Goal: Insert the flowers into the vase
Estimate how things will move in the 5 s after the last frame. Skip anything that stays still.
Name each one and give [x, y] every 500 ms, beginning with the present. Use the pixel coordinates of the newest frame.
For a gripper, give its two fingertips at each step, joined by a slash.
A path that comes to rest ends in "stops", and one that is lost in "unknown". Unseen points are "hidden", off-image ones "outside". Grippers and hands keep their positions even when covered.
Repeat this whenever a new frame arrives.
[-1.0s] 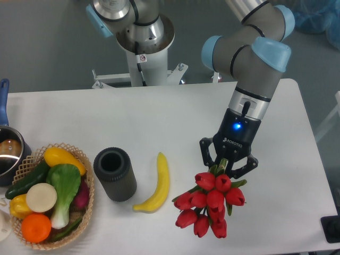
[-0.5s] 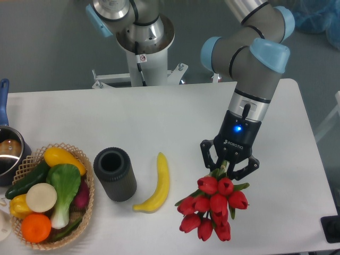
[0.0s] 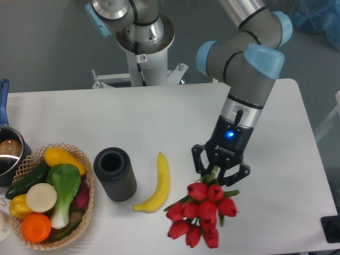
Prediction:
red tulip bouquet: [204, 203] [152, 200] [116, 172] [81, 143] [80, 138] [81, 133] [84, 131] [89, 140] [95, 148] [99, 150] [100, 149]
gripper: [209, 196]/[203, 193] [168, 199]/[161, 194] [118, 177]/[113, 171] [93, 158]/[88, 151] [90, 155]/[86, 148] [87, 152]/[83, 144] [87, 149]/[84, 142] [92, 156]/[88, 149] [96, 164]/[93, 157] [102, 162]/[98, 155] [102, 162]/[98, 155]

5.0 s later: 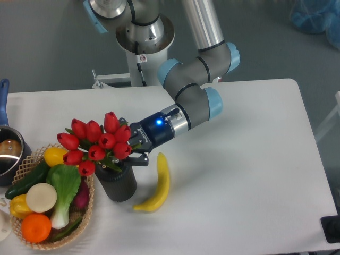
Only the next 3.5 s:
red tulip bouquet: [100, 149] [101, 150] [106, 153] [115, 152] [108, 159] [105, 158] [103, 158] [101, 157]
gripper: [102, 162]/[98, 155] [104, 163]/[99, 156] [109, 166]/[104, 158] [113, 170]/[104, 153] [116, 171]/[104, 150] [122, 172]/[105, 144] [140, 165]/[121, 141] [178, 157]/[156, 137]

